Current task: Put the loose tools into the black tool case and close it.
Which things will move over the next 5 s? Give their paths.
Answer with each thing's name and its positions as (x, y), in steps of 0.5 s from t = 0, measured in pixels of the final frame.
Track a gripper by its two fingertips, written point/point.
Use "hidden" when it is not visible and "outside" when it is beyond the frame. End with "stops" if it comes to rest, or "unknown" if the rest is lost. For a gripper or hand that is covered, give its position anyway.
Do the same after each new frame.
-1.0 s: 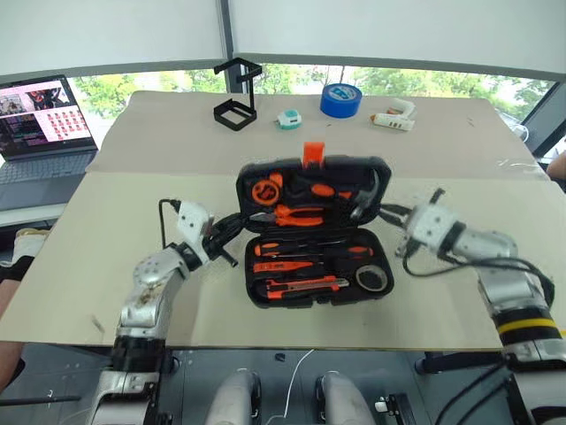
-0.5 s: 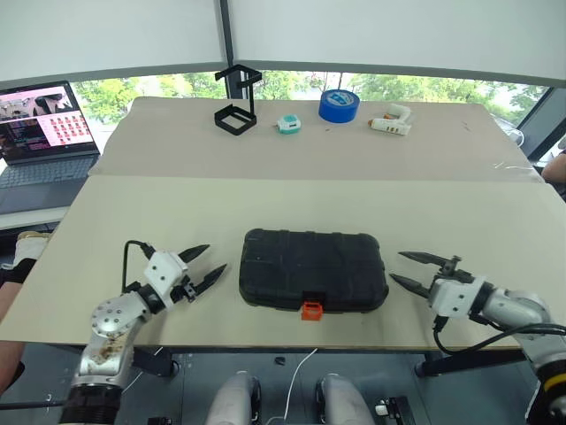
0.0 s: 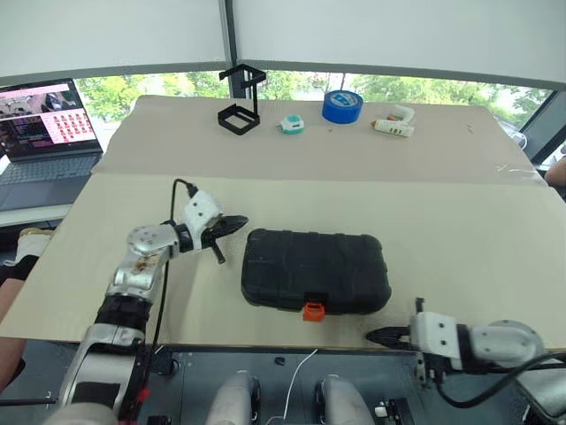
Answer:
black tool case with orange latch: (313, 270) (311, 249) (311, 241) (311, 241) (311, 241) (311, 241) (308, 241) (303, 241) (297, 240) stops
left gripper: (248, 218)/(249, 220) (242, 255)/(242, 258) (250, 261)/(250, 263) (322, 237)/(322, 239) (325, 231)/(325, 233) (324, 232)/(324, 234) (320, 234)/(320, 235) (317, 236)/(317, 237) (313, 236)/(313, 237) stops
right gripper: (366, 335)/(366, 337) (350, 266)/(349, 268) (356, 253)/(355, 255) (357, 274)/(356, 276) (350, 276)/(349, 278) (345, 268)/(344, 270) (342, 263)/(341, 265) (339, 256)/(338, 259) (333, 253)/(333, 255) (328, 261)/(327, 264) (325, 259)/(325, 262)

